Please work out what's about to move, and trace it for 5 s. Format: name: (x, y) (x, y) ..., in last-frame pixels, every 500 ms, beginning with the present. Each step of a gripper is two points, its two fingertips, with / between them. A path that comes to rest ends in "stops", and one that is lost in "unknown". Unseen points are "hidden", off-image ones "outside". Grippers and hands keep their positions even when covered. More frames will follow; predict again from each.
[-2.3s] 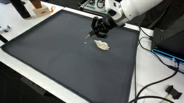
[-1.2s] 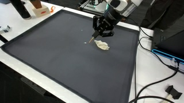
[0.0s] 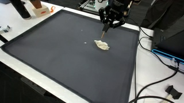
wooden stick with black handle: (105, 30) (106, 28) (106, 26) (107, 28) (109, 32) (110, 36) (110, 39) (109, 42) (108, 43) (105, 44) (102, 45)
gripper: (103, 30)/(105, 31) (105, 27)/(107, 28) (105, 26)/(107, 27) (104, 30)/(106, 31) (106, 35)/(108, 36) (108, 38)/(110, 38) (108, 39)/(110, 39) (108, 42)/(109, 42) (107, 44)/(108, 44) (103, 44)/(104, 44) (101, 45)/(102, 45)

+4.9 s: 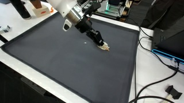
wooden stick with black handle: (103, 45) (102, 45) (100, 45) (99, 44) (98, 42) (97, 38) (97, 35) (98, 32) (99, 29) (101, 25) (101, 24)
gripper: (101, 45)/(102, 45) (101, 45)/(102, 45) (100, 45)/(100, 45) (99, 45)/(100, 45) (97, 42)/(98, 43) (96, 38)/(97, 39) (96, 35)/(97, 36) (96, 32)/(98, 33) (97, 28)/(99, 29) (99, 25)/(101, 26) (99, 24)/(101, 25)

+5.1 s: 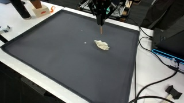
wooden stick with black handle: (101, 24) (103, 27) (106, 31) (105, 33) (105, 35) (104, 37) (103, 38) (104, 39) (104, 41) stops
gripper: (99, 24)/(101, 25) (102, 27)/(104, 28) (104, 32)/(106, 32) (104, 34)/(106, 35) (103, 37)/(105, 37) (103, 37)/(105, 38) (102, 38)/(104, 39) (103, 39)/(104, 39) (103, 40)/(105, 41) stops

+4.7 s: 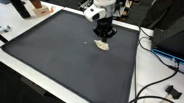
wooden stick with black handle: (105, 41) (105, 41) (105, 39) (106, 36) (107, 28) (108, 20) (110, 14) (110, 14) (100, 21) (93, 24) (94, 25)
gripper: (103, 41)/(105, 41) (104, 41)/(105, 41) (104, 40)/(106, 40) (105, 36)/(107, 37) (105, 29)/(108, 30) (106, 21)/(109, 21) (108, 15)/(110, 16) (109, 14)/(111, 15) (98, 21)/(99, 23) (92, 24)/(93, 26) (93, 24)/(93, 26)

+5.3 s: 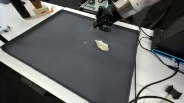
wooden stick with black handle: (95, 26) (96, 28) (97, 30) (95, 31) (94, 33) (93, 36) (92, 38) (94, 36) (96, 35) (99, 33) (101, 31)
gripper: (94, 25)/(94, 27) (95, 27)/(96, 29) (95, 29)/(96, 31) (93, 31)/(94, 33) (92, 33)/(93, 34) (92, 35)/(93, 37) (91, 37)/(92, 39) (92, 36)/(94, 37) (95, 34)/(96, 36) (97, 34)/(98, 35) (99, 31)/(101, 32)

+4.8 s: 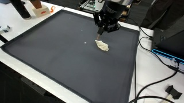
wooden stick with black handle: (100, 32) (103, 29) (104, 29) (111, 32) (119, 38) (118, 41) (114, 42) (109, 43) (105, 44) (102, 44) (100, 43)
gripper: (98, 33)/(100, 34) (101, 30)/(103, 31) (101, 30)/(103, 30) (110, 33)/(113, 33) (118, 39)/(121, 39) (116, 41)/(118, 41) (112, 42)/(114, 42) (108, 43)/(109, 43) (104, 44)/(105, 44) (101, 44)/(103, 44) (99, 43)/(100, 44)

